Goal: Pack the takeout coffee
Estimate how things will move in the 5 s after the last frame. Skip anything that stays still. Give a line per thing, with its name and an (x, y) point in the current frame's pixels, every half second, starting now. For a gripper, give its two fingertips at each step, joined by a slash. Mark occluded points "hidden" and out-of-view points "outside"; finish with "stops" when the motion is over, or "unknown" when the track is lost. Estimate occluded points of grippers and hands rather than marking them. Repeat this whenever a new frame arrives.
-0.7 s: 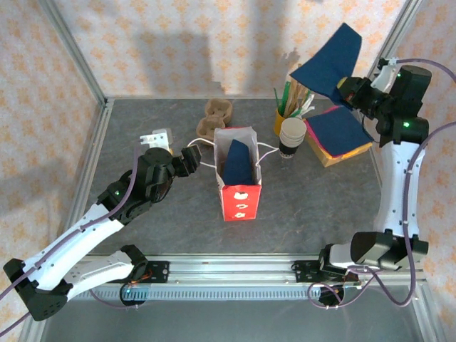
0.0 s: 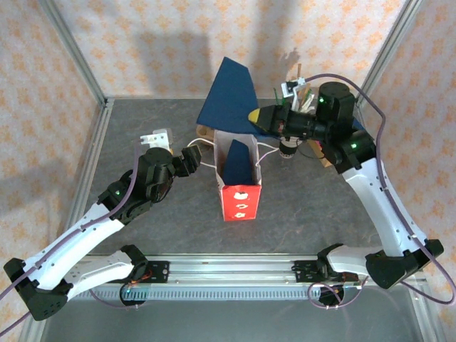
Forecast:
navy blue napkin: (230, 103) (220, 128) (221, 144) (226, 152) (231, 157) (233, 159) stops
robot's left gripper: (171, 150)/(194, 147) (170, 150)/(192, 146) (167, 149)/(189, 145) (165, 149)/(188, 145) (165, 149)/(188, 145) (164, 149)/(188, 145) (158, 144)/(183, 140) (140, 126)/(171, 119) (110, 140)/(138, 125) (107, 164)/(131, 149) (114, 164)/(138, 152)
robot's right gripper: (250, 117)/(250, 117) (235, 139)/(235, 139) (234, 155)/(234, 155) (240, 168)/(240, 168) (236, 166)/(243, 167) (232, 154)/(240, 155) (239, 112)/(254, 115) (298, 103)/(327, 112) (340, 128)/(363, 145) (338, 153)/(359, 169) (329, 148)/(351, 159)

